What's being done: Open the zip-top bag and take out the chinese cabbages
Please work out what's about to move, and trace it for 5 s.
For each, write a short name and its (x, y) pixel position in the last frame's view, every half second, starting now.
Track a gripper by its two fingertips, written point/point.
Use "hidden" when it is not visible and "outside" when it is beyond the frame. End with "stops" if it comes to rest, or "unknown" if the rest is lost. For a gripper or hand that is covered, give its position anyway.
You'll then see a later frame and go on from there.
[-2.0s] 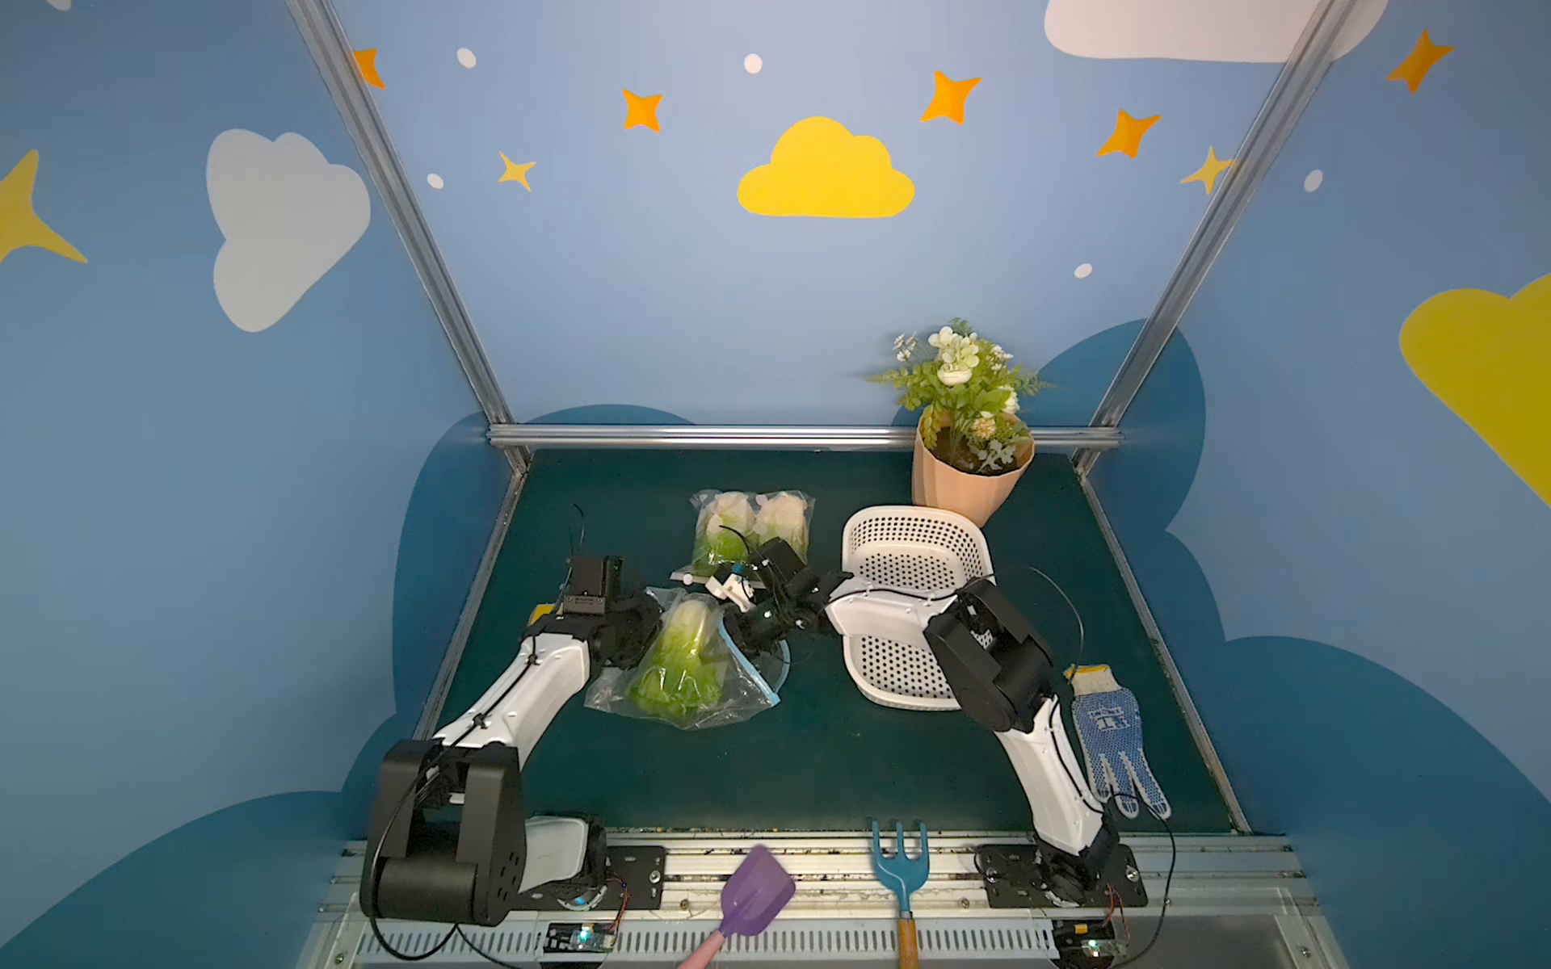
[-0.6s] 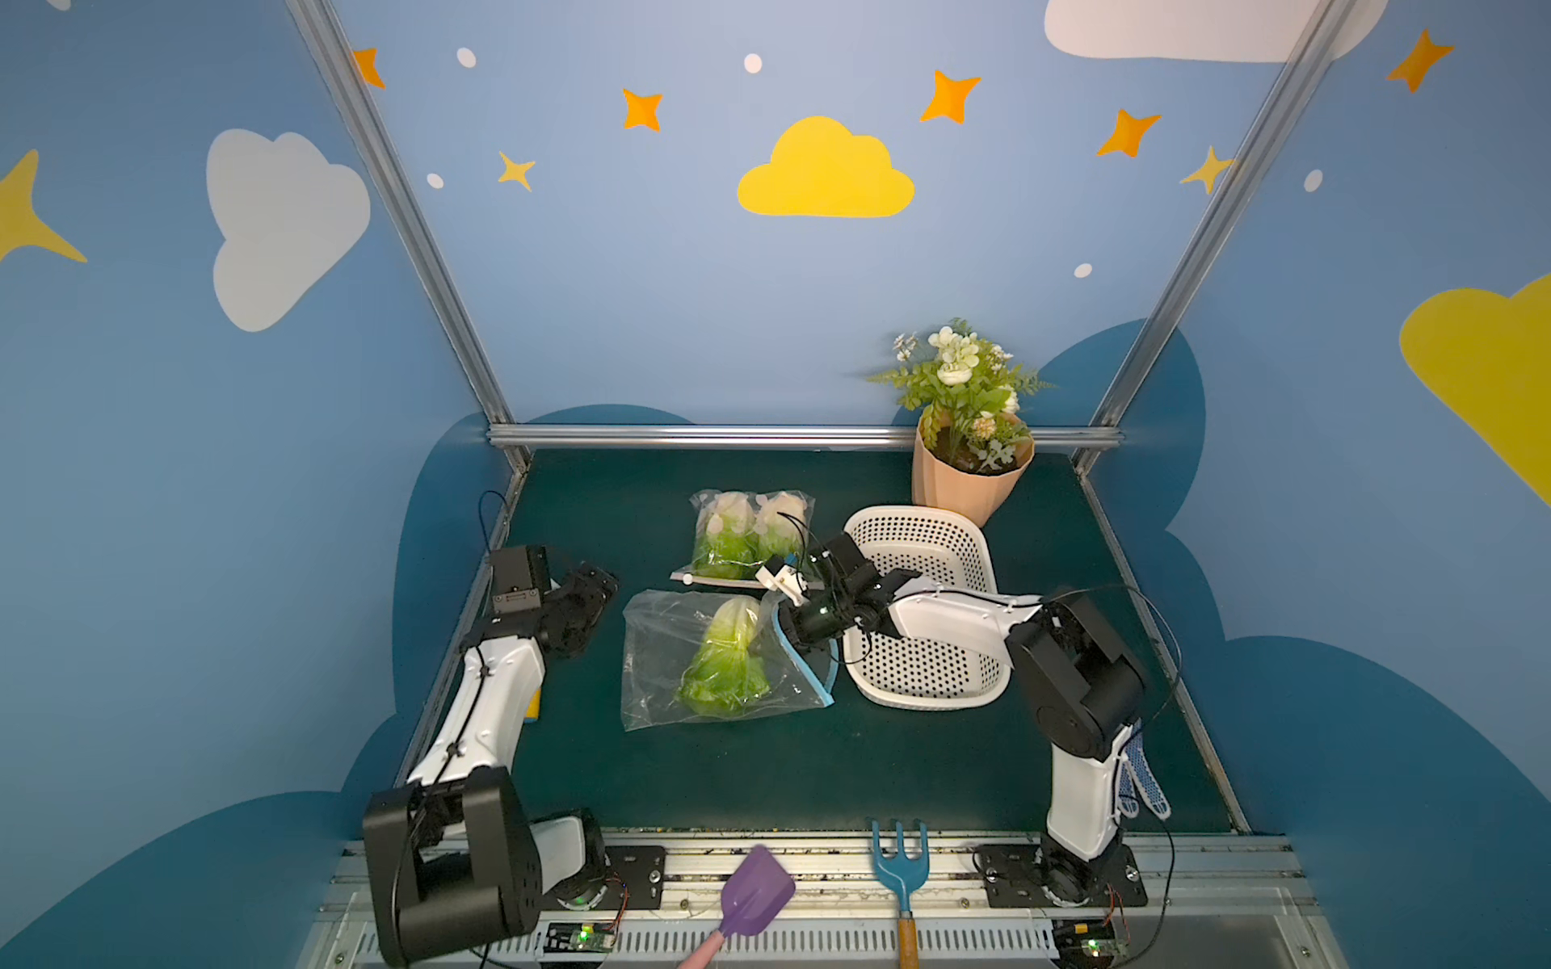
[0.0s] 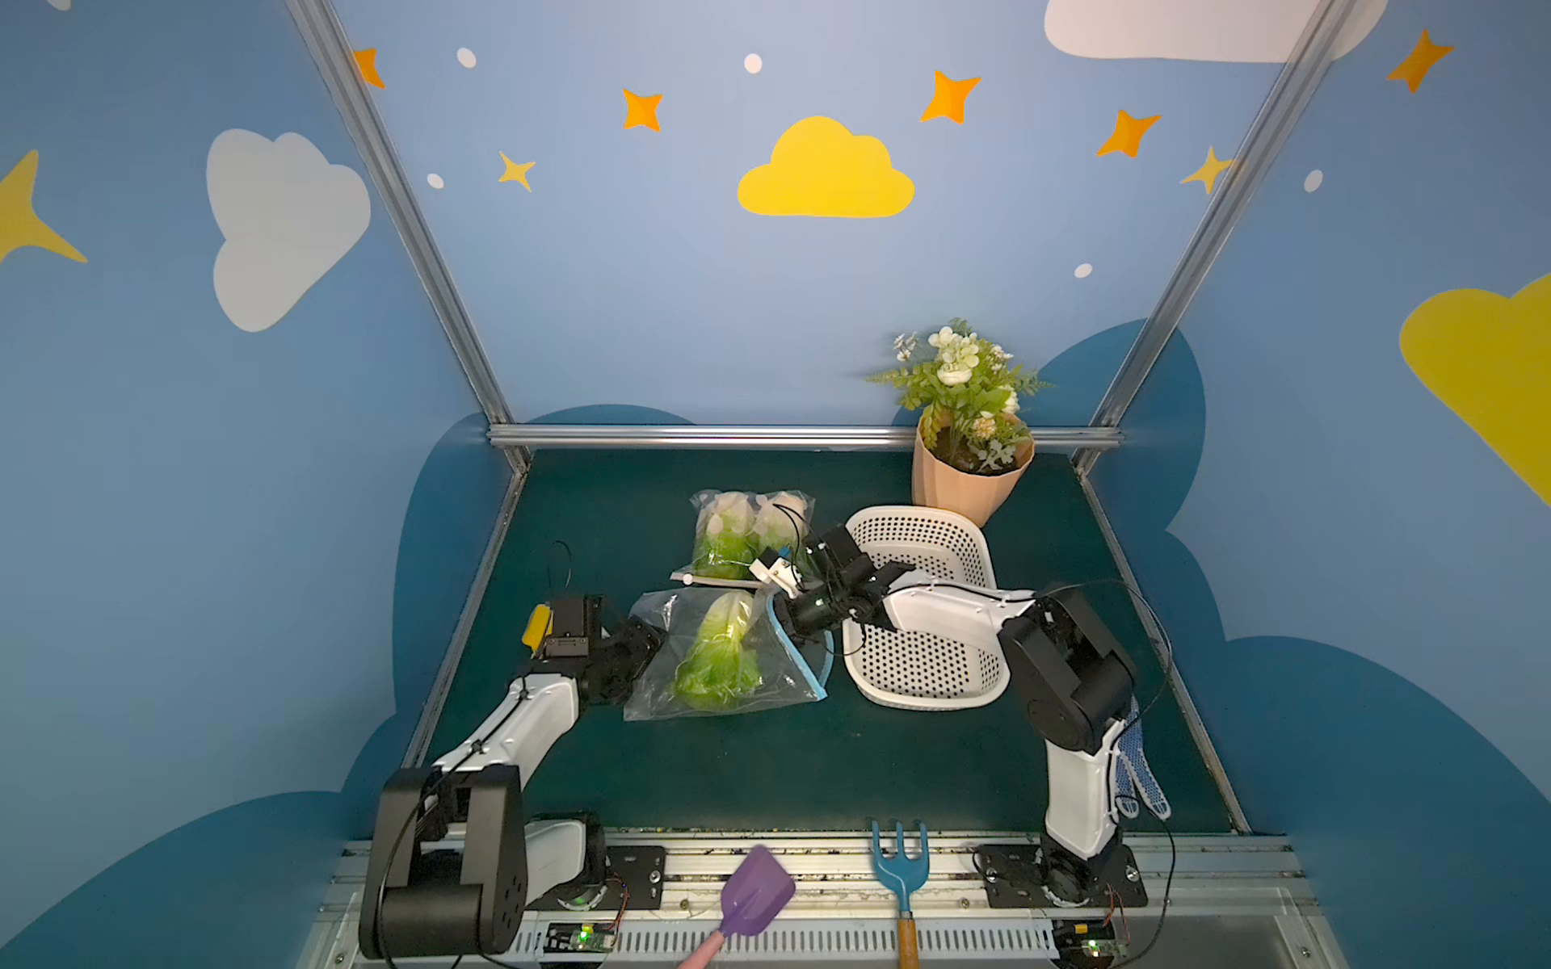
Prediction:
clear bag with blue zip: (725, 652) (731, 650) (732, 649) (727, 651) (705, 653) (680, 649) (685, 653) (708, 661) stops
large chinese cabbage: (720, 652) (712, 656) (709, 658) (713, 658) (735, 655) (774, 637) (834, 595) (889, 557) (896, 562) (902, 559) (905, 552)
robot's left gripper: (643, 670)/(665, 635) (669, 651)/(669, 651) (681, 650)/(681, 650) (668, 637)/(669, 636) (614, 647)/(614, 646) (587, 637)/(588, 637) (587, 637)/(587, 637) (620, 627)/(621, 627) (621, 636)/(623, 632) (610, 659)/(636, 619) (597, 636)/(628, 588)
robot's right gripper: (743, 645)/(743, 645) (727, 639)/(746, 643) (713, 643)/(737, 646) (734, 652)/(734, 652) (758, 650)/(758, 650) (796, 629)/(796, 629) (855, 591)/(855, 591) (912, 565)/(913, 565) (919, 565)/(919, 565) (905, 547)/(929, 567) (898, 521)/(930, 541)

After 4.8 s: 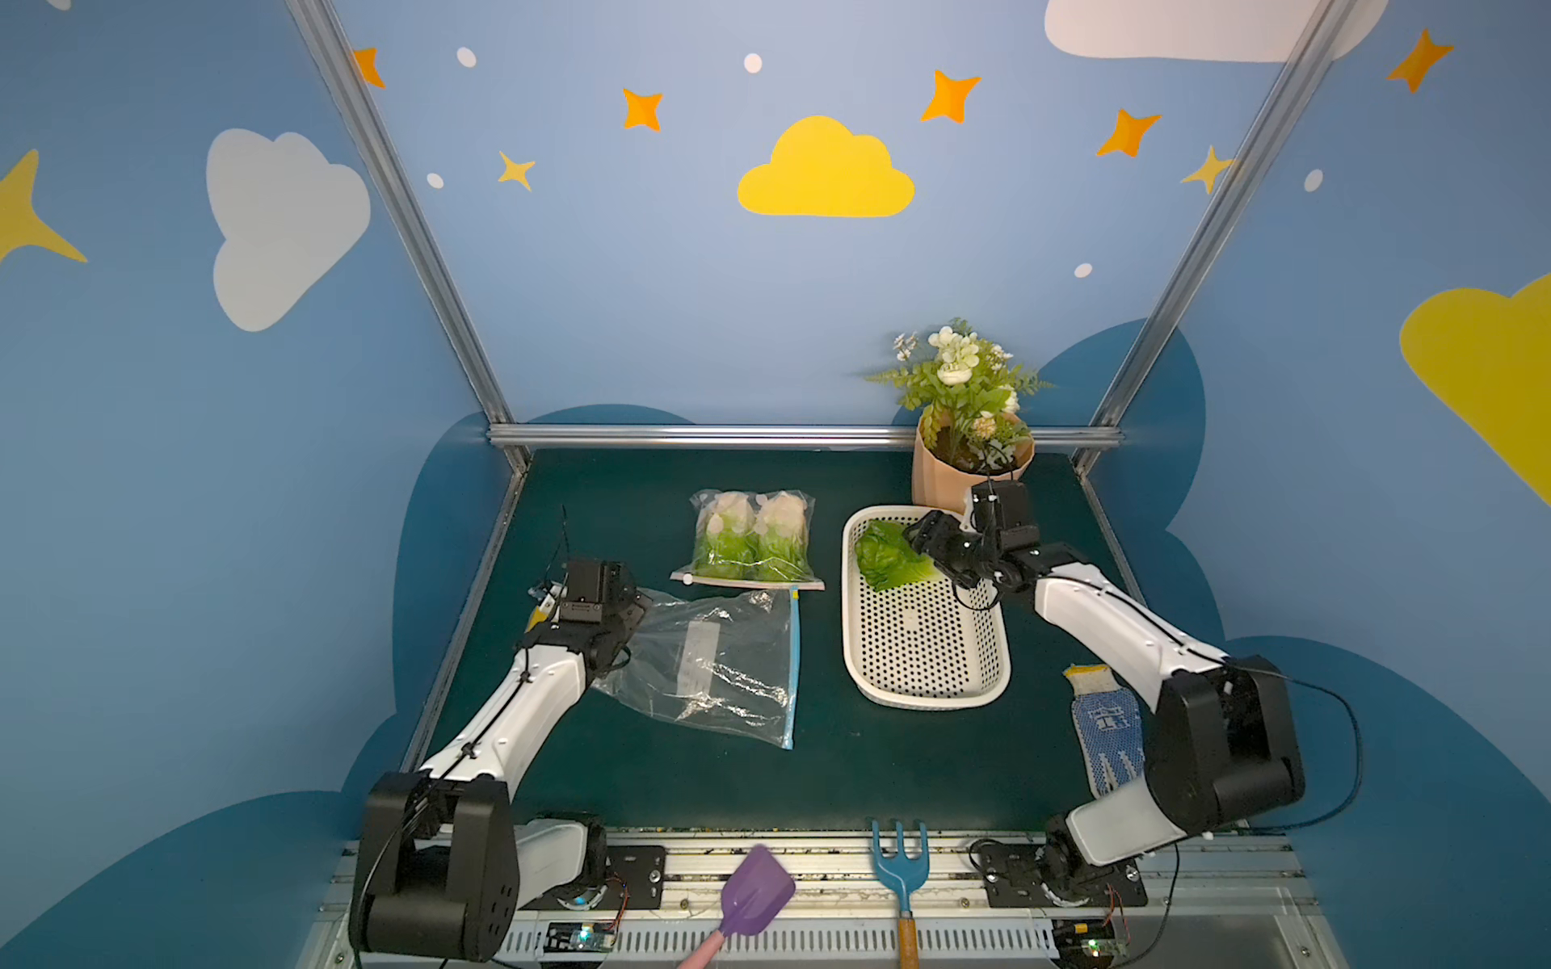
pink-zip bag holding two cabbages: (751, 538) (751, 538) (751, 538) (751, 538) (751, 538) (751, 532) (753, 529) (756, 526) (755, 510) (765, 502) (768, 524)
robot's left gripper: (603, 645)/(633, 599) (598, 628)/(627, 585) (652, 644)/(675, 613) (667, 665)/(688, 634) (672, 663)/(693, 633) (675, 659)/(694, 630) (677, 656)/(696, 627) (678, 650)/(695, 622) (678, 622)/(691, 595) (677, 594)/(687, 567) (653, 567)/(669, 528)
robot's right gripper: (905, 533)/(934, 556) (800, 500)/(830, 498) (736, 586)/(752, 572) (720, 589)/(741, 561) (727, 598)/(745, 565) (734, 599)/(753, 561) (745, 566)/(745, 565) (748, 547)/(749, 547) (750, 488)/(750, 487) (760, 474)/(760, 474) (773, 477)/(773, 477)

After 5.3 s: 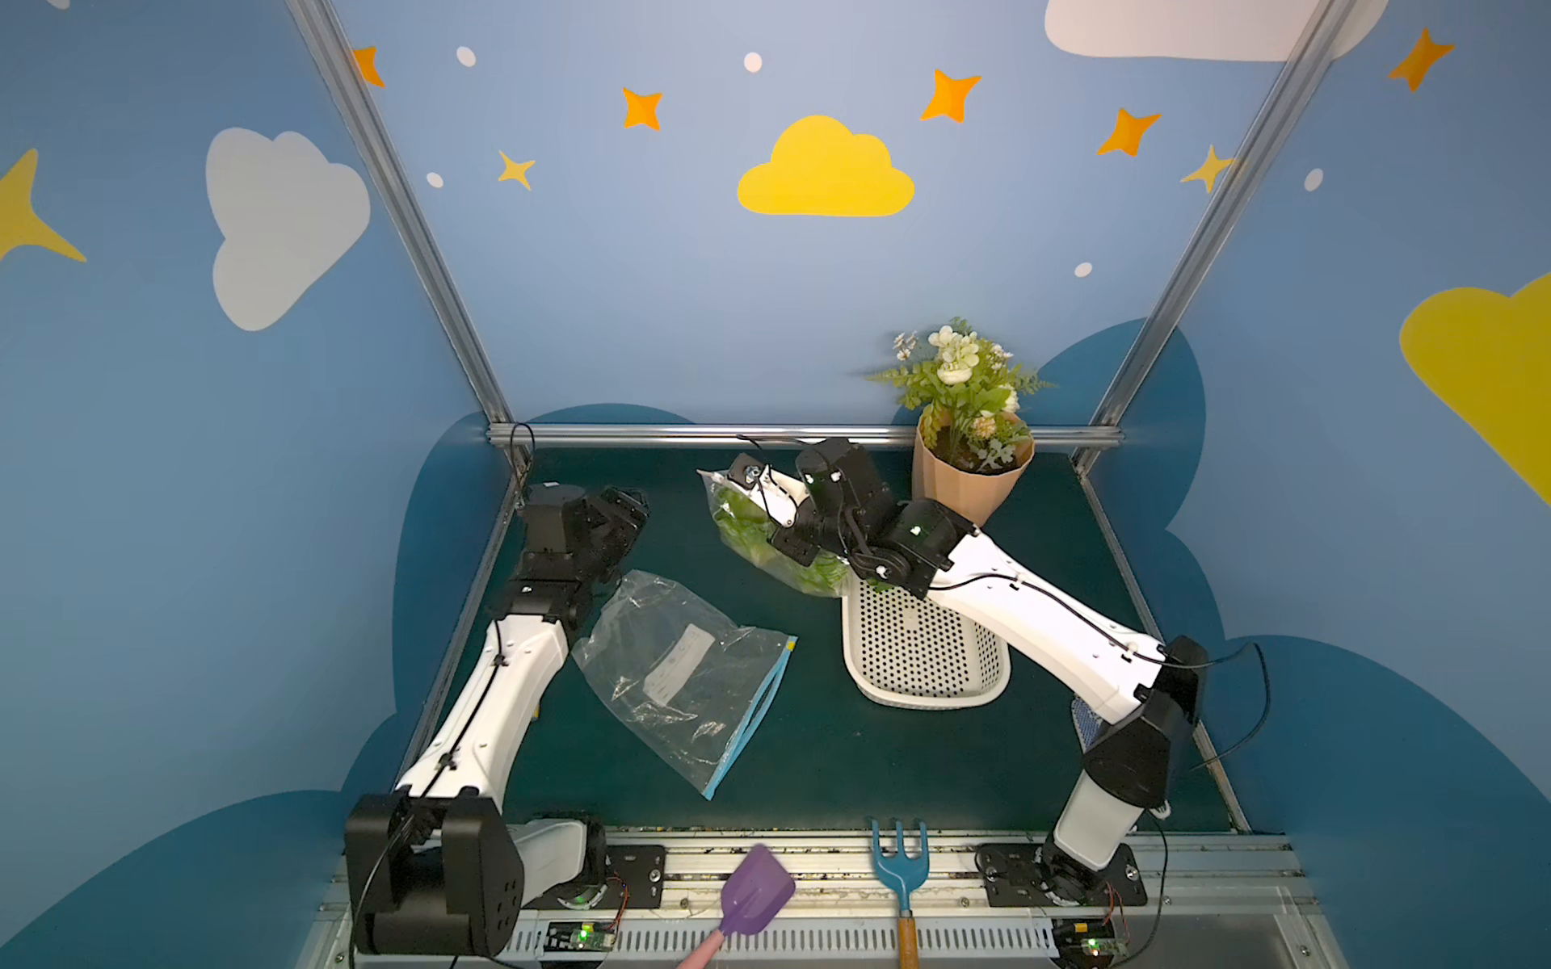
pink-zip bag holding two cabbages: (778, 533) (739, 610) (740, 613) (742, 613) (744, 606) (740, 610) (736, 610) (735, 612) (740, 620) stops
robot's left gripper: (620, 534)/(641, 494) (605, 541)/(631, 517) (640, 550)/(661, 547) (645, 562)/(664, 556) (676, 569)/(687, 567) (671, 568)/(682, 567) (672, 568)/(677, 567) (677, 568)/(677, 568) (696, 577)/(696, 577) stops
robot's right gripper: (766, 506)/(766, 506) (733, 563)/(733, 563) (724, 587)/(724, 586) (731, 583)/(731, 582) (738, 569)/(738, 568) (739, 567)/(739, 567) (742, 567)/(742, 566) (743, 568)/(743, 567) (736, 571)/(739, 538) (720, 576)/(720, 549) (710, 576)/(710, 559)

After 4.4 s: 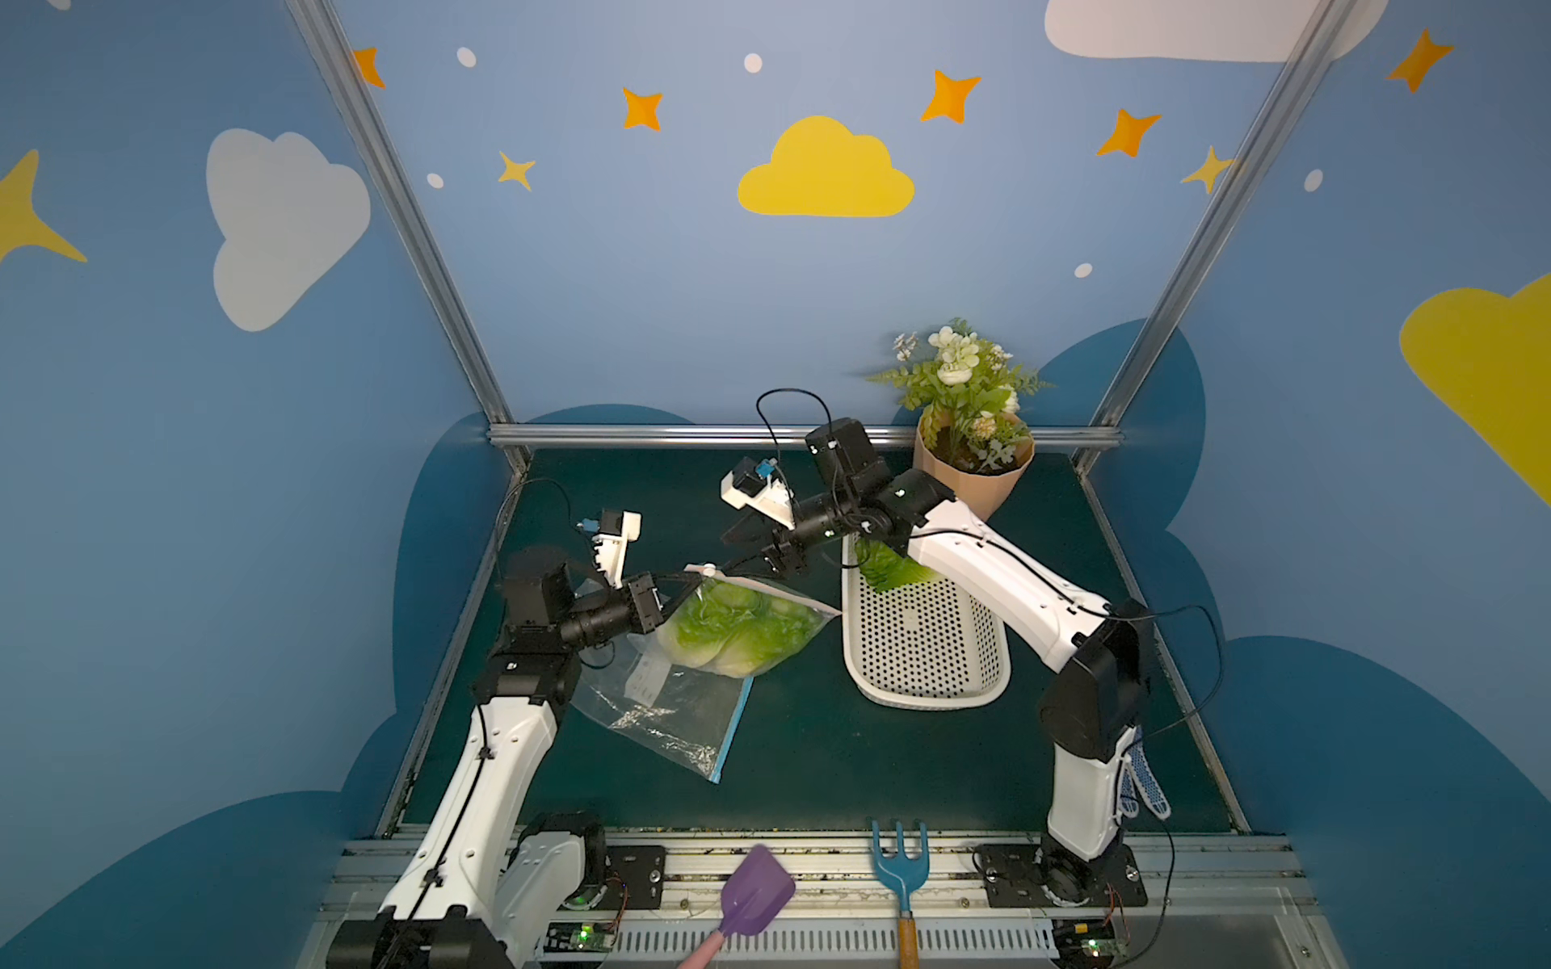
robot's left gripper: (699, 578)/(699, 578) (700, 578)/(700, 578) (700, 578)/(700, 578) (699, 577)/(699, 577) (683, 573)/(684, 573) (663, 564)/(665, 563) (688, 549)/(706, 555) (710, 572)/(723, 577) (711, 580)/(719, 582) stops
robot's right gripper: (723, 572)/(723, 544) (711, 578)/(710, 559) (707, 577)/(707, 570) (706, 573)/(706, 571) (708, 578)/(708, 577) (727, 583)/(727, 581) stops

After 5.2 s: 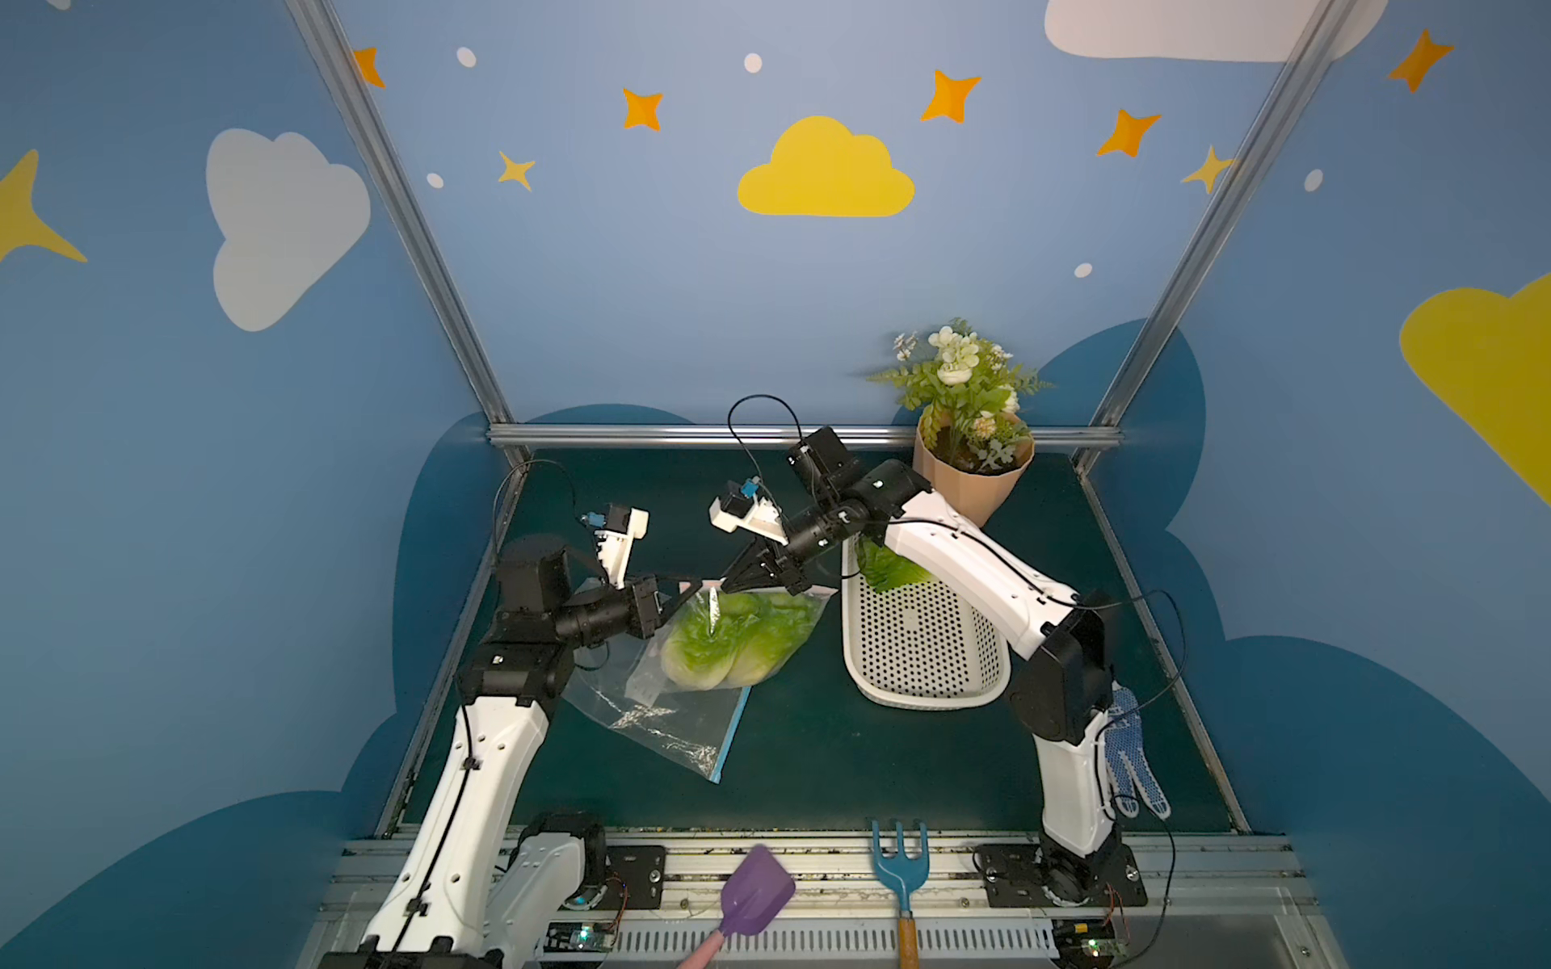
pink-zip bag holding two cabbages: (739, 635) (734, 632) (734, 623) (757, 614) (767, 611) (768, 613) (768, 613) (771, 613) (769, 613) (750, 611) (735, 613)
robot's left gripper: (697, 580)/(697, 580) (674, 582)/(674, 582) (653, 579)/(654, 579) (635, 567)/(635, 567) (666, 556)/(699, 560) (674, 531)/(715, 548) (707, 550)/(734, 557) (720, 568)/(740, 576) (725, 574)/(725, 574) (696, 575)/(696, 575) (674, 573)/(674, 573)
robot's right gripper: (725, 587)/(725, 586) (738, 588)/(738, 587) (765, 577)/(765, 575) (799, 572)/(799, 571) (785, 574)/(785, 573) (788, 579)/(788, 577) (789, 578)/(789, 577) (789, 578)/(789, 577) (790, 577)/(790, 576) (791, 572)/(791, 571) (802, 566)/(802, 565)

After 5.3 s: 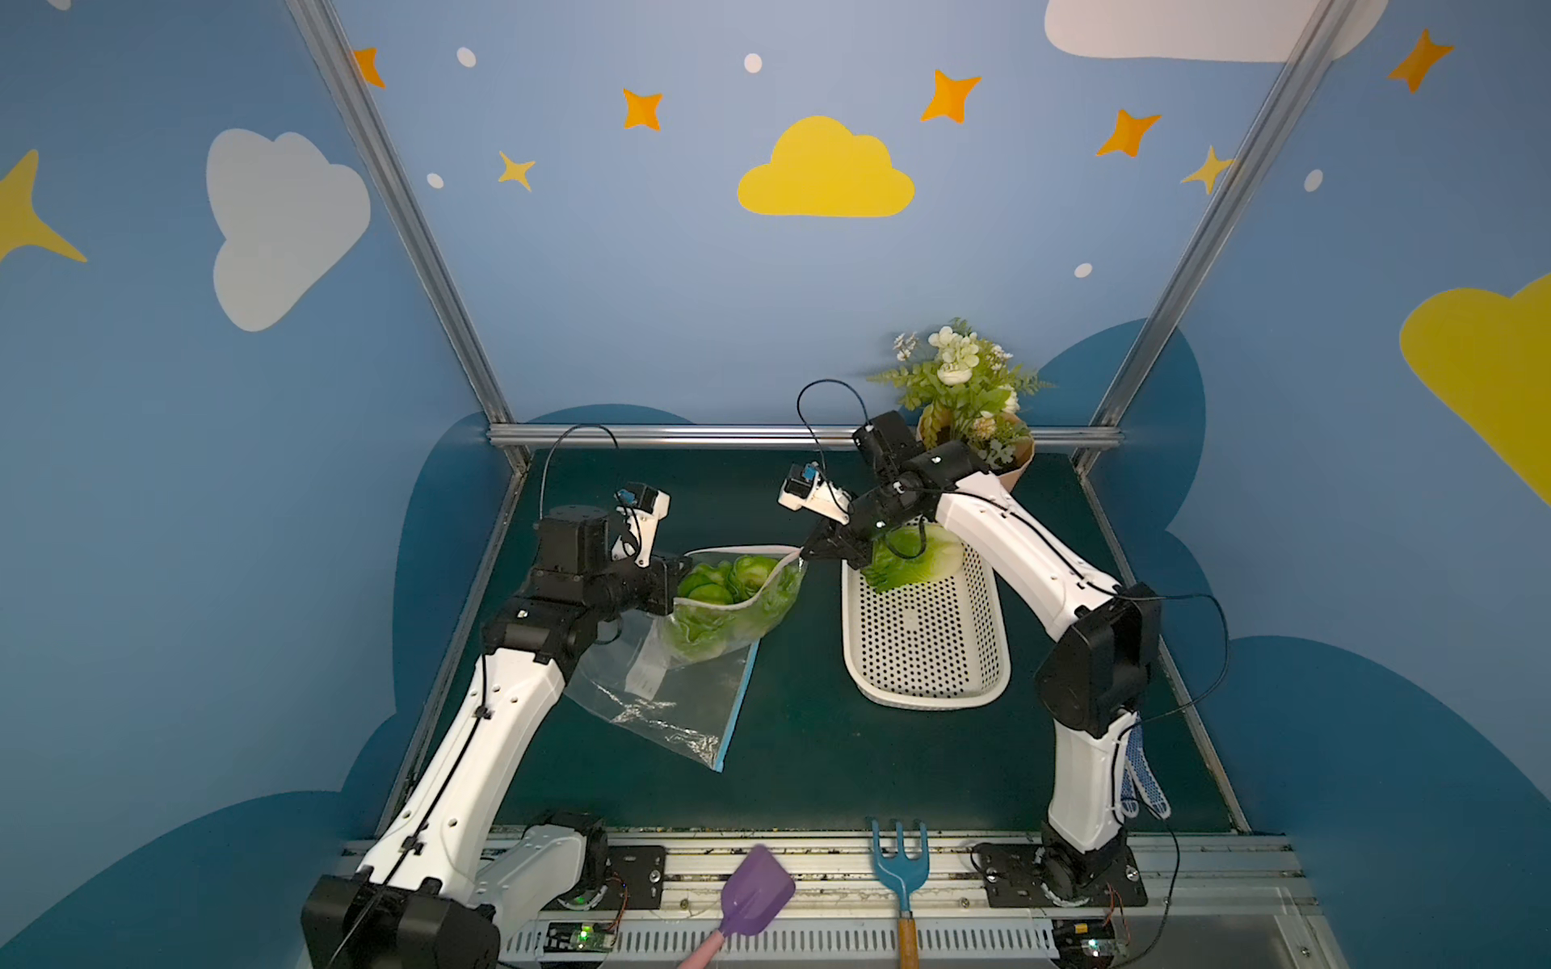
pink-zip bag holding two cabbages: (732, 603) (732, 577) (751, 594) (774, 604) (781, 610) (780, 610) (776, 610) (770, 612) (768, 613) (762, 614) (756, 615)
robot's left gripper: (689, 562)/(690, 562) (707, 555)/(707, 555) (742, 579)/(742, 579) (770, 585)/(771, 585) (776, 596)/(776, 596) (769, 590)/(770, 590) (773, 592)/(773, 593) (779, 597)/(780, 597) (779, 593)/(779, 593) stops
robot's right gripper: (804, 555)/(804, 554) (785, 513)/(785, 512) (784, 539)/(806, 514) (815, 519)/(828, 510) (794, 600)/(796, 599) (772, 601)/(790, 603) (761, 594)/(784, 605) (759, 596)/(773, 605) (759, 593)/(774, 605) (749, 604)/(756, 610) (754, 613)/(754, 613)

